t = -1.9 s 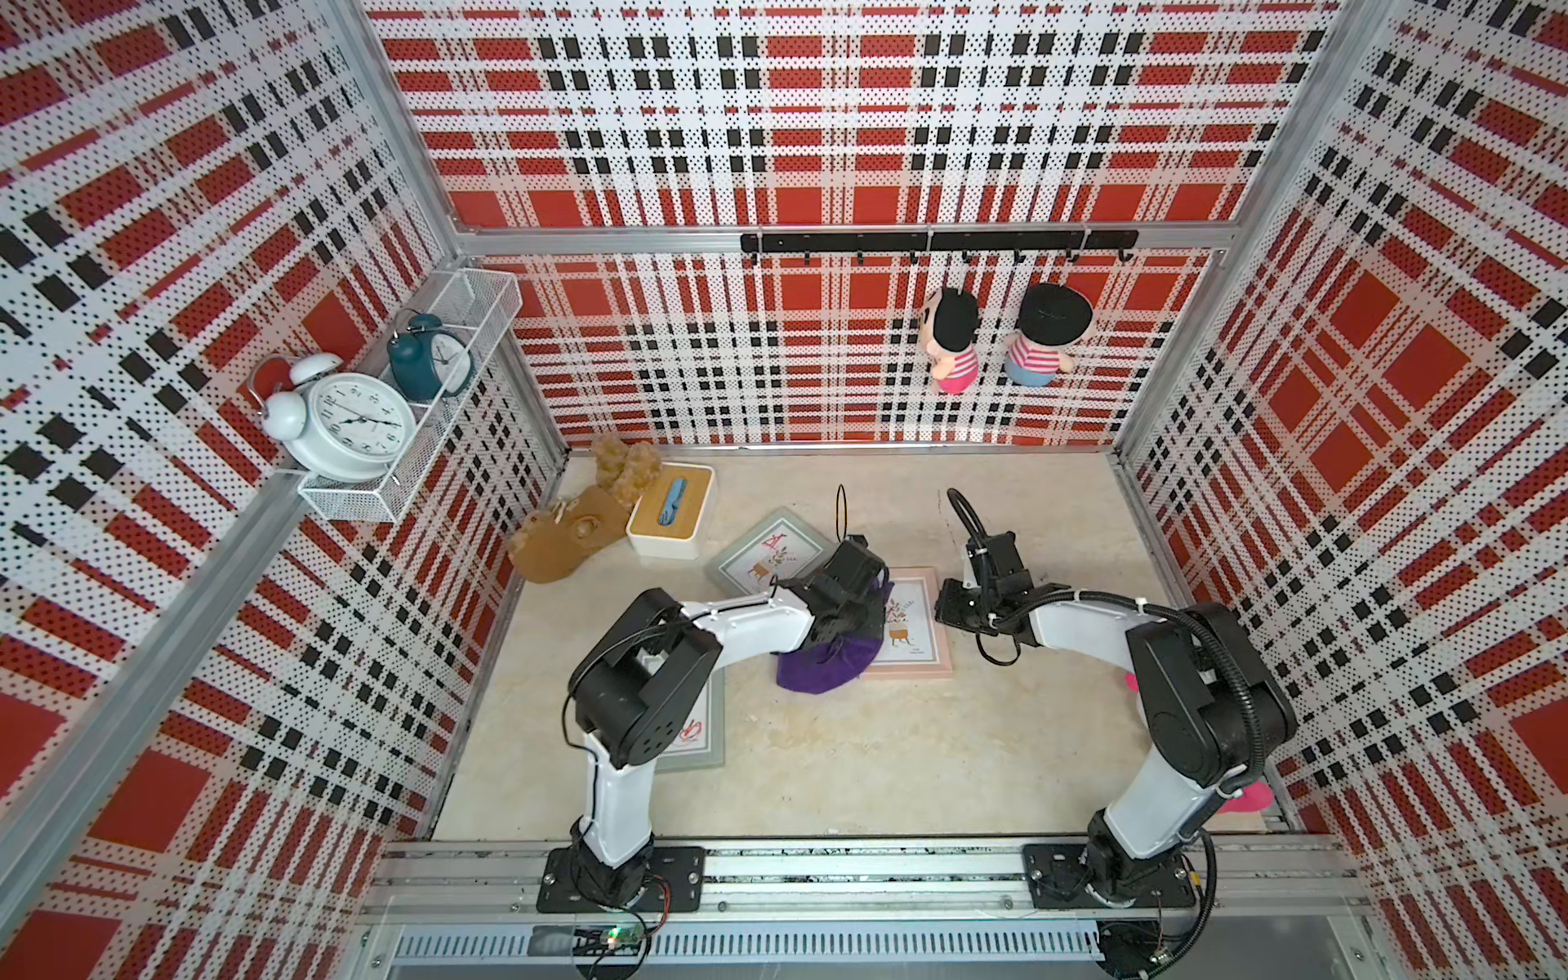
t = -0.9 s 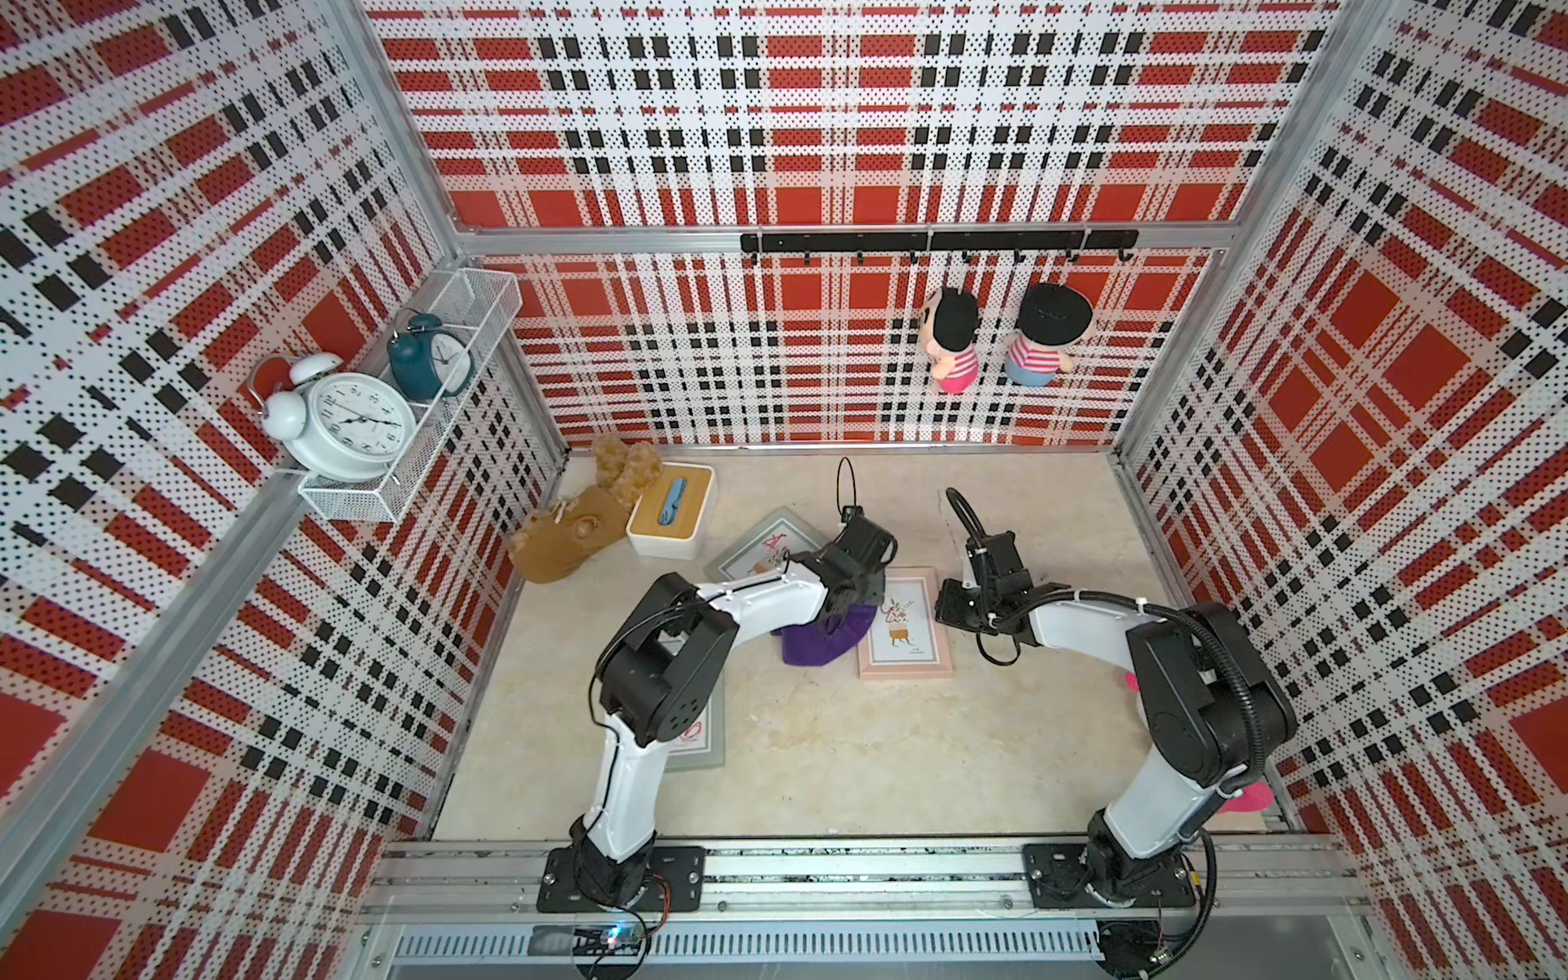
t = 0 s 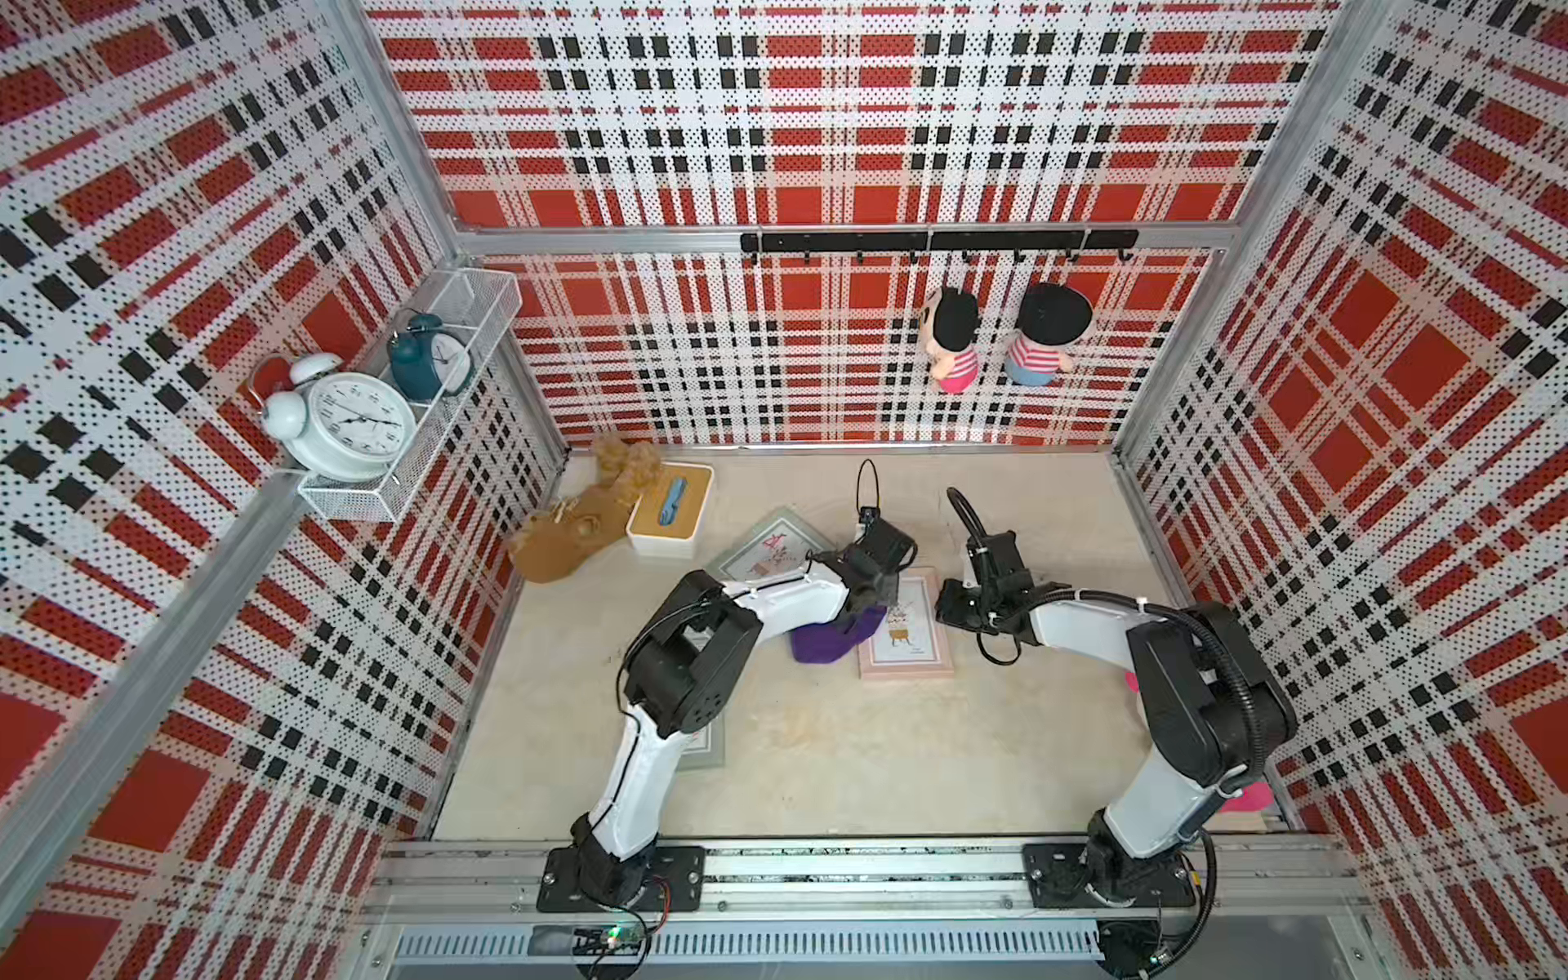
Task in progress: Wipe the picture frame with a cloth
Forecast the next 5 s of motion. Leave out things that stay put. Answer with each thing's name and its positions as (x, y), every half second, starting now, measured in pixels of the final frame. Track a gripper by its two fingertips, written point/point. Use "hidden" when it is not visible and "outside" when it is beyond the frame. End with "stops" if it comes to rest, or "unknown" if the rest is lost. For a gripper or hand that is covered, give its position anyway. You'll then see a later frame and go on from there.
purple cloth: (838, 627) (835, 676) (838, 610) (822, 671) (833, 616) (876, 522) (888, 517) (887, 516) (932, 503) (963, 554) (948, 597)
robot's left gripper: (868, 577)/(876, 578) (870, 626)/(878, 628) (869, 556)/(876, 557) (858, 632)/(866, 633) (830, 563)/(838, 561) (871, 478)/(876, 474) (892, 475)/(894, 469) (897, 487)/(898, 481) (872, 515)/(884, 489) (824, 555)/(855, 531) (838, 627)/(861, 617)
robot's right gripper: (937, 607)/(942, 609) (936, 608)/(941, 609) (938, 609)/(943, 610) (937, 609)/(944, 611) (918, 547)/(954, 559) (915, 540)/(928, 561) (917, 512)/(905, 533) (910, 506)/(901, 524) (918, 511)/(919, 514) (988, 523)/(994, 526) (911, 591)/(918, 590)

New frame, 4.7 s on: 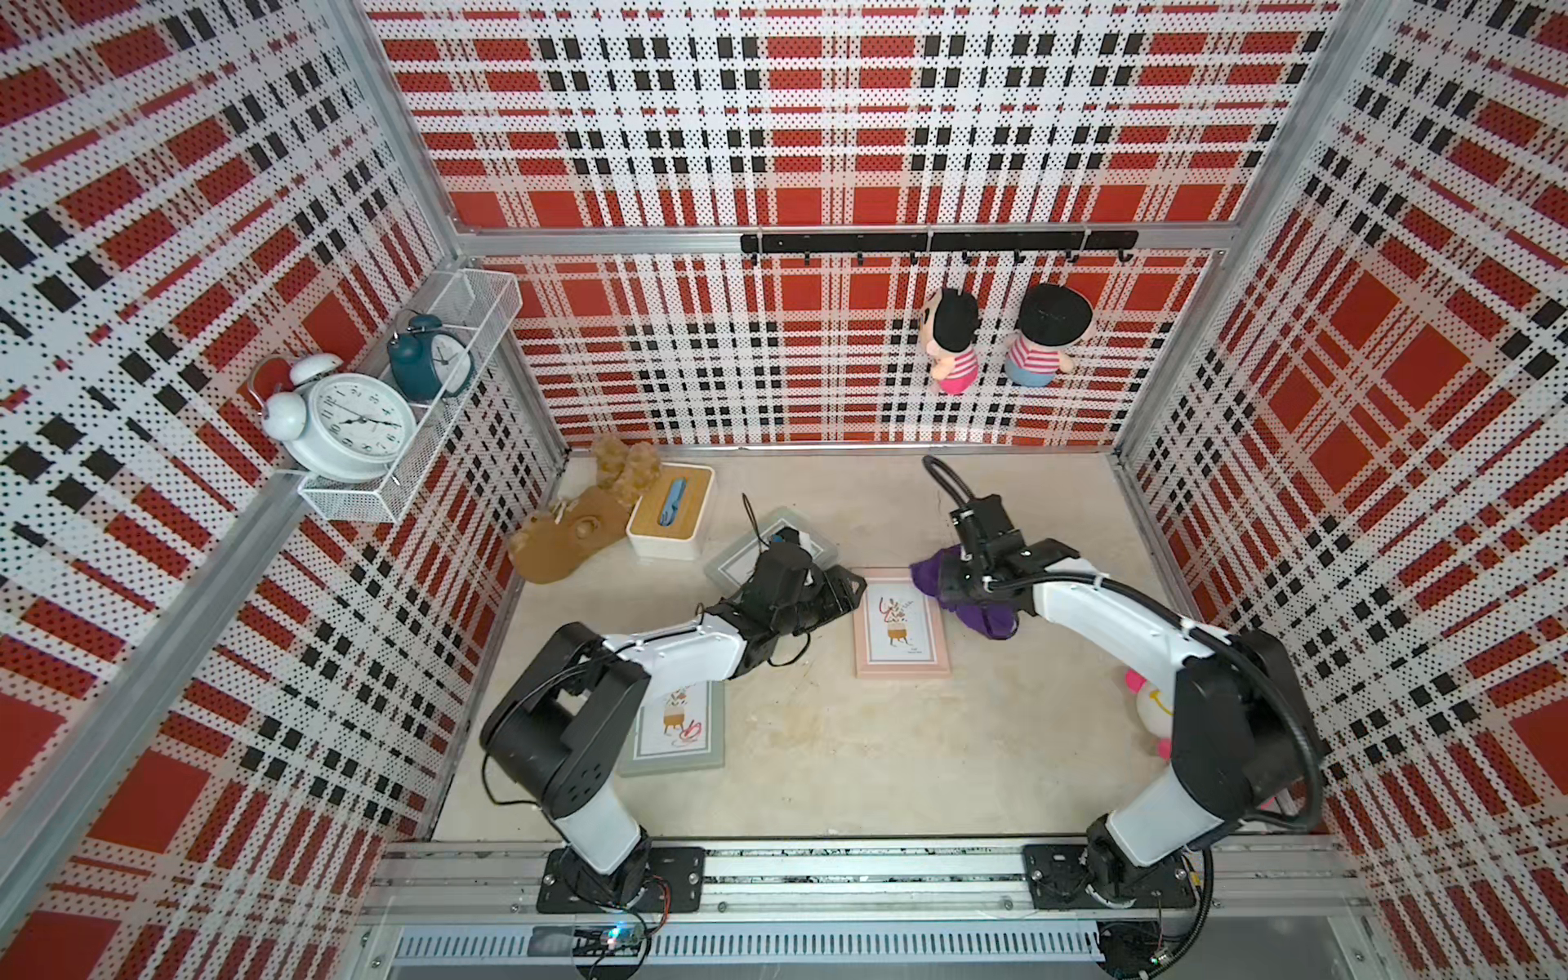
purple cloth: (965, 593) (937, 600) (914, 607) (911, 612) (903, 599) (911, 590) stops
robot's left gripper: (837, 595)/(866, 580) (843, 628)/(861, 620) (848, 627)/(862, 621) (848, 627)/(862, 621) (849, 626)/(860, 622) (859, 636)/(869, 632) stops
robot's right gripper: (953, 578)/(960, 579) (900, 597)/(912, 596) (880, 600)/(902, 598) (882, 606)/(906, 605) (879, 591)/(884, 591) (879, 605)/(884, 604) (884, 582)/(888, 581) (880, 586)/(885, 585) (869, 594)/(874, 592) (876, 595)/(881, 594) (886, 594)/(890, 592)

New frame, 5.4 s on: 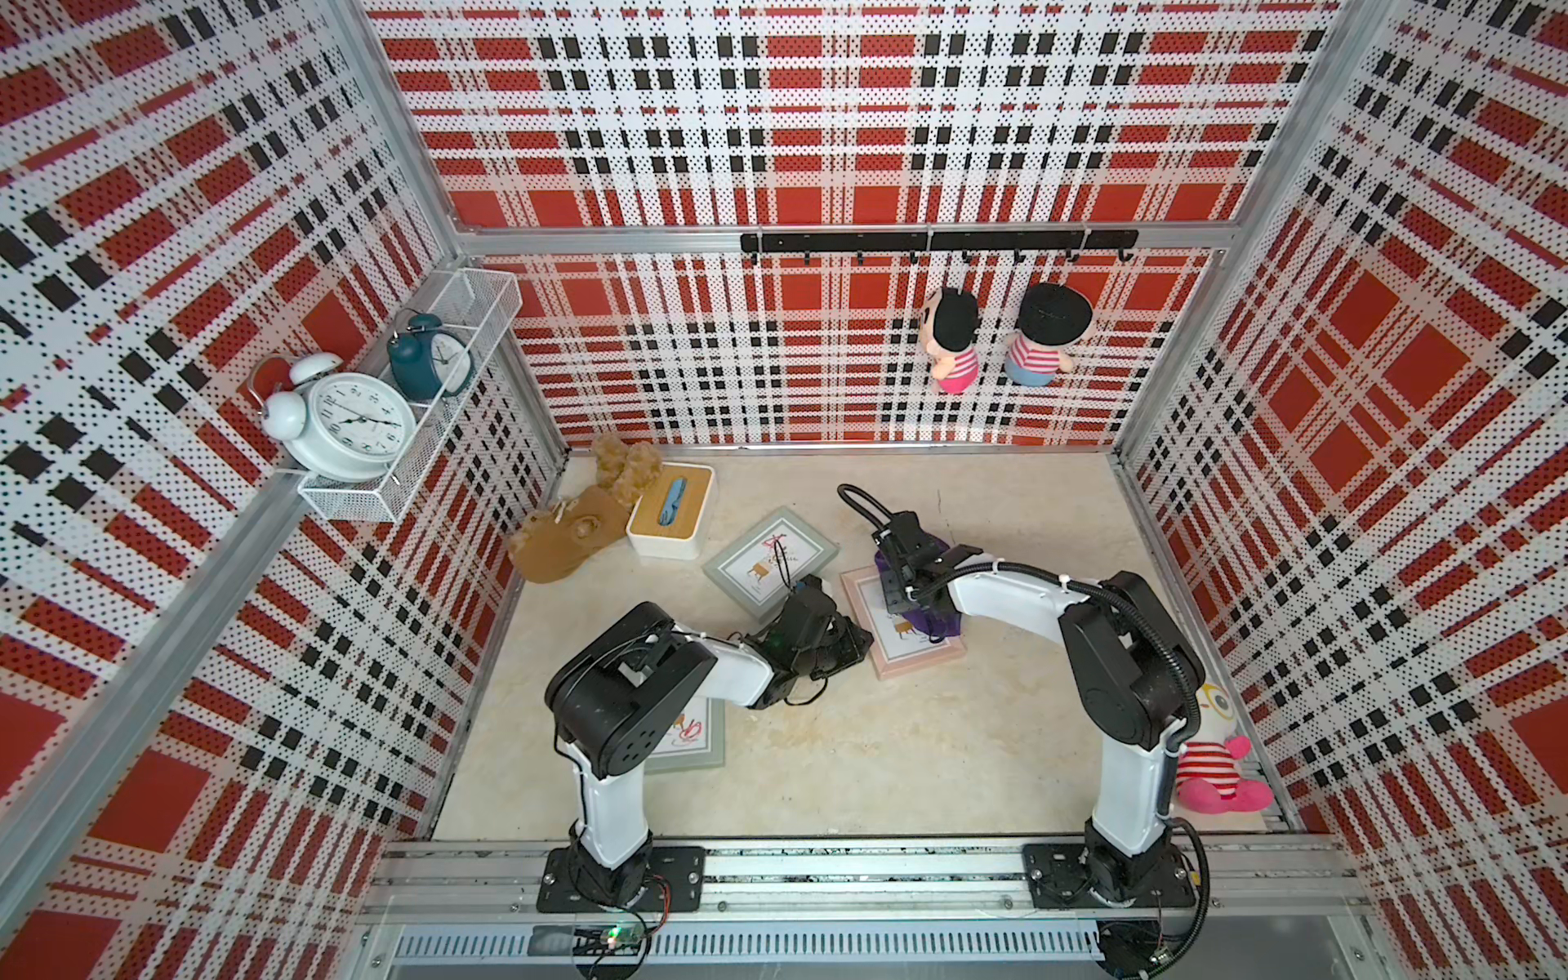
purple cloth: (921, 588) (921, 588) (921, 593) (931, 599) (920, 609) (911, 598) (909, 596) (906, 602) (902, 609) (905, 617) (909, 625)
robot's right gripper: (905, 588)/(910, 587) (905, 589)/(910, 588) (909, 587)/(914, 586) (926, 586)/(931, 585) (908, 638)/(912, 636) (901, 587)/(906, 586) (901, 601)/(905, 600) (902, 621)/(906, 619) (888, 602)/(893, 601) (895, 637)/(900, 636) (924, 632)/(928, 631)

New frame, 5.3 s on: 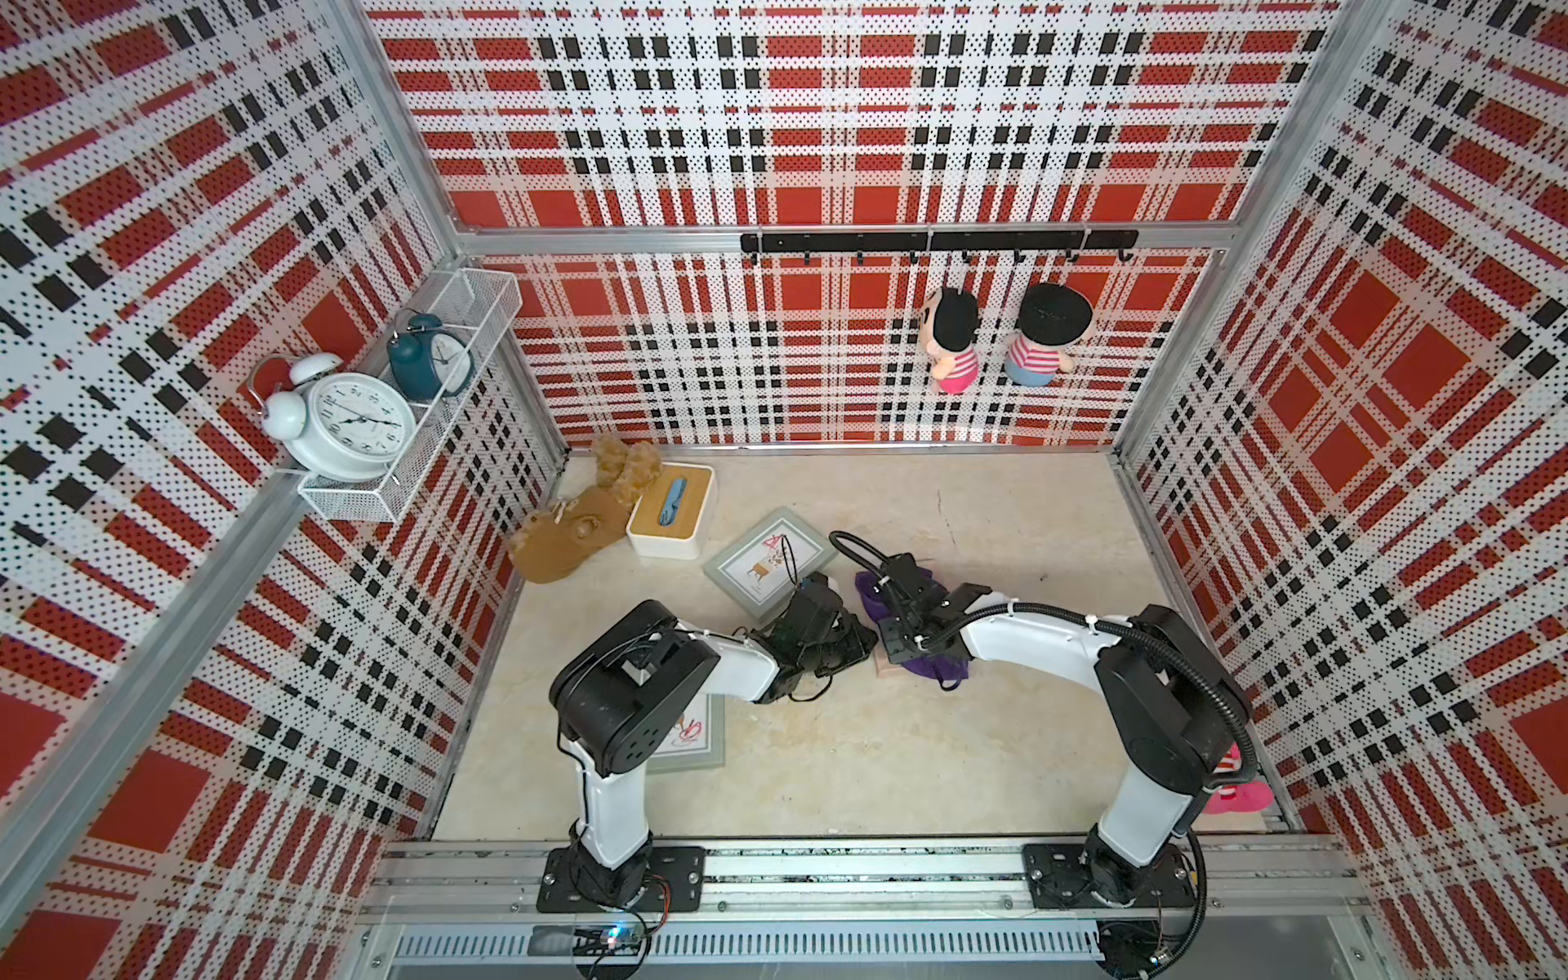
purple cloth: (911, 630) (931, 619) (926, 612) (936, 605) (951, 623) (934, 601) (922, 583) (927, 595) (929, 597) (915, 570) (926, 598)
robot's left gripper: (870, 641)/(877, 638) (871, 641)/(878, 638) (872, 640)/(879, 637) (877, 606)/(903, 594) (868, 615)/(885, 607) stops
robot's right gripper: (905, 638)/(910, 637) (897, 635)/(901, 633) (918, 613)/(922, 612) (925, 572)/(930, 571) (956, 633)/(960, 632) (931, 593)/(936, 592) (938, 621)/(943, 620) (924, 589)/(928, 587) (919, 588)/(924, 587) (927, 566)/(931, 565) (939, 603)/(943, 602)

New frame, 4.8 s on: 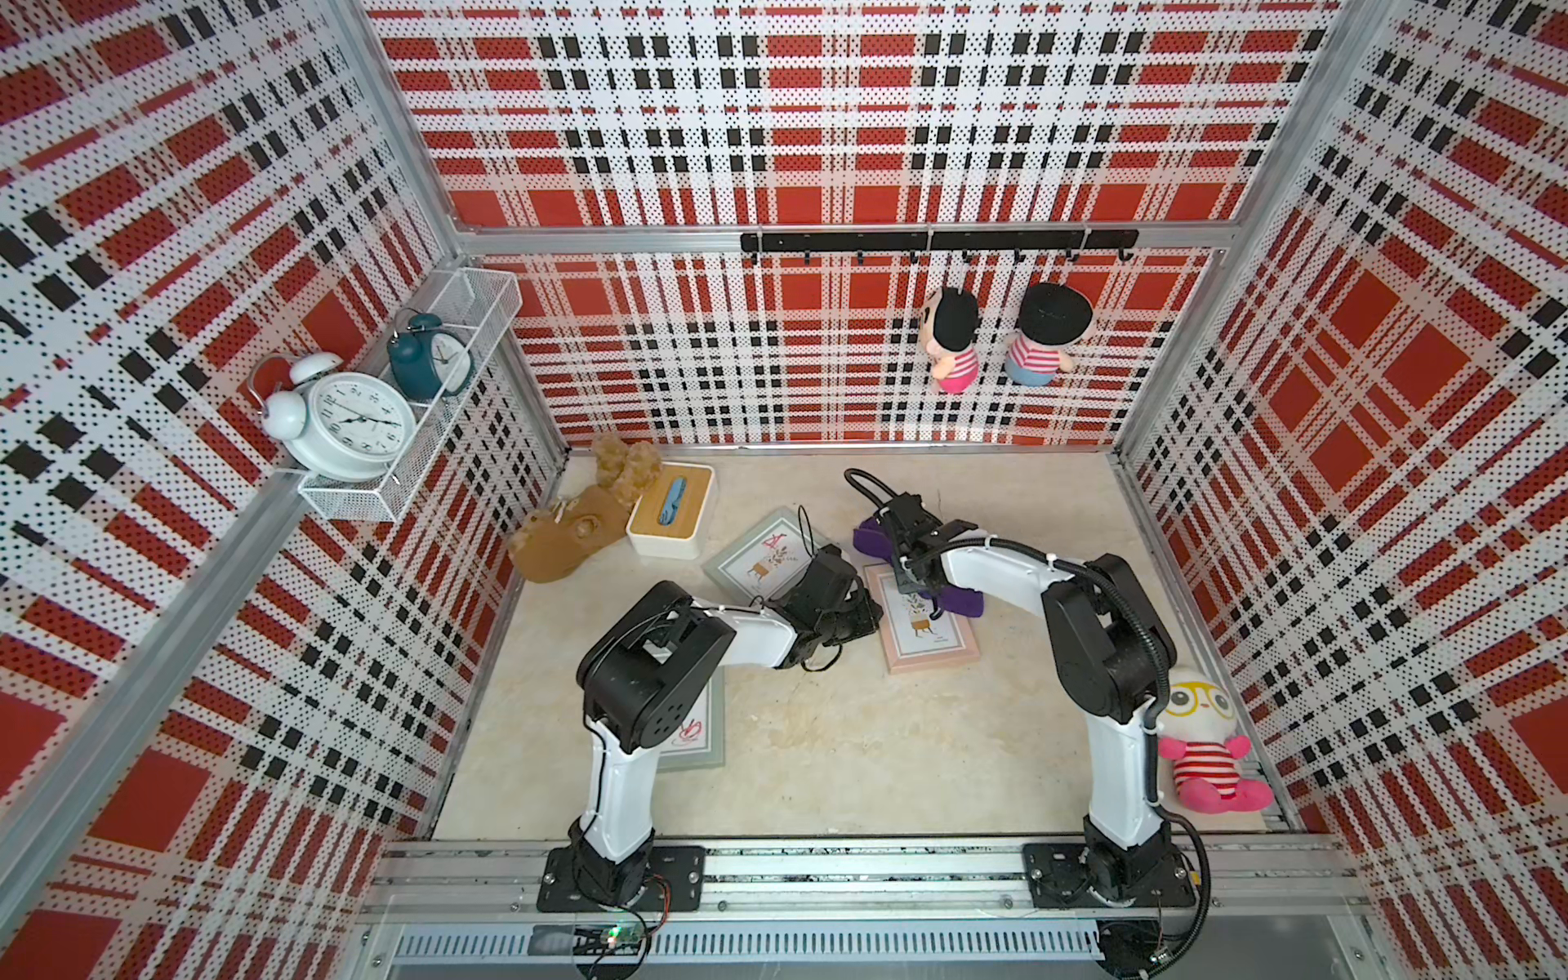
purple cloth: (916, 566) (934, 627) (924, 609) (912, 582) (941, 567) (969, 551) (988, 540) (968, 546) (947, 552) (929, 558) (916, 565)
pink picture frame: (921, 615) (926, 620) (927, 620) (929, 620) (932, 618) (936, 616) (948, 619) (995, 640) (1043, 662) (1081, 679) (1081, 679)
robot's left gripper: (875, 617)/(882, 615) (880, 617)/(886, 615) (879, 619)/(885, 616) (879, 619)/(885, 616) (879, 619)/(885, 616) (880, 620)/(889, 616) (901, 613)/(912, 610) (1003, 652)/(1015, 650) (984, 661)/(1010, 653) (777, 537)/(825, 516) (730, 522)/(776, 506)
robot's right gripper: (928, 570)/(932, 569) (927, 638)/(932, 637) (939, 621)/(944, 621) (922, 586)/(927, 586) (907, 592)/(912, 591) (1009, 547)/(1014, 548) (1016, 531)/(1022, 532) (1053, 510)/(1058, 512) (1039, 521)/(1045, 522) (931, 562)/(935, 563) (908, 556)/(912, 557)

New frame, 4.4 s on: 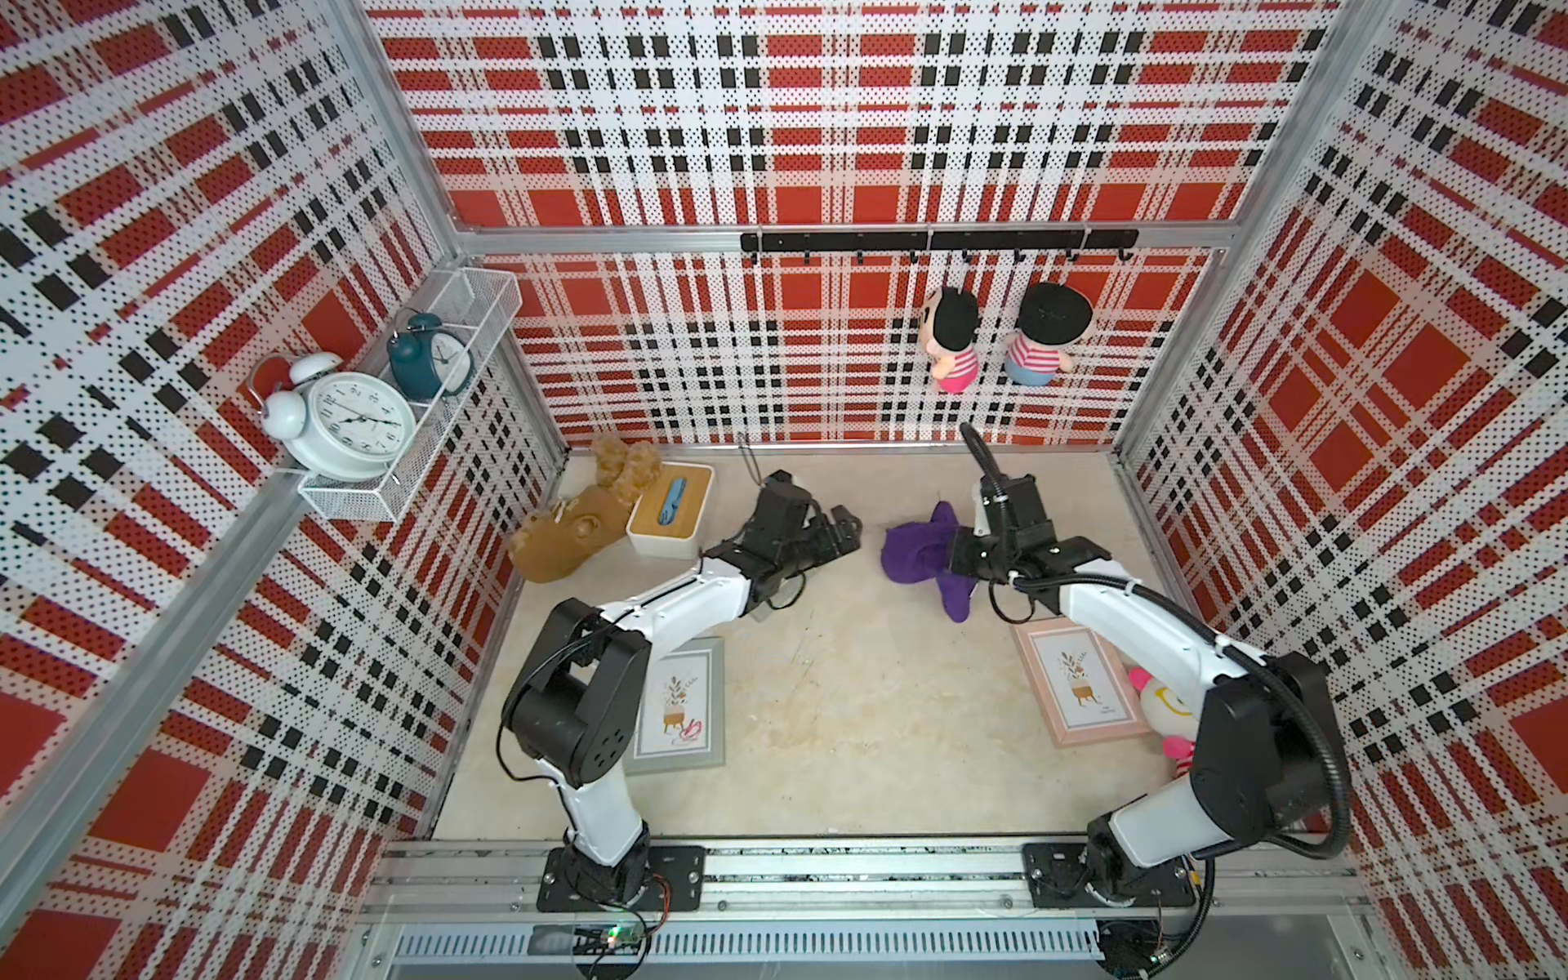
purple cloth: (931, 556) (919, 564) (906, 571) (917, 587) (943, 611) (946, 591) (930, 589) (922, 593) (900, 573) (895, 579) (897, 590)
grey-green picture frame: (769, 561) (781, 568) (792, 574) (827, 586) (868, 605) (871, 617) stops
robot's left gripper: (817, 546)/(864, 525) (733, 513)/(779, 496) (732, 535)/(776, 522) (800, 573)/(838, 568) (839, 612)/(872, 609) (800, 607)/(835, 595) (813, 609)/(831, 601) stops
robot's right gripper: (948, 548)/(953, 549) (909, 561)/(913, 562) (910, 563)/(914, 564) (929, 592)/(934, 593) (936, 625)/(940, 626) (949, 580)/(954, 581) (916, 590)/(921, 590) (907, 596)/(912, 596) (889, 566)/(893, 566) (902, 620)/(906, 620) (881, 572)/(886, 573)

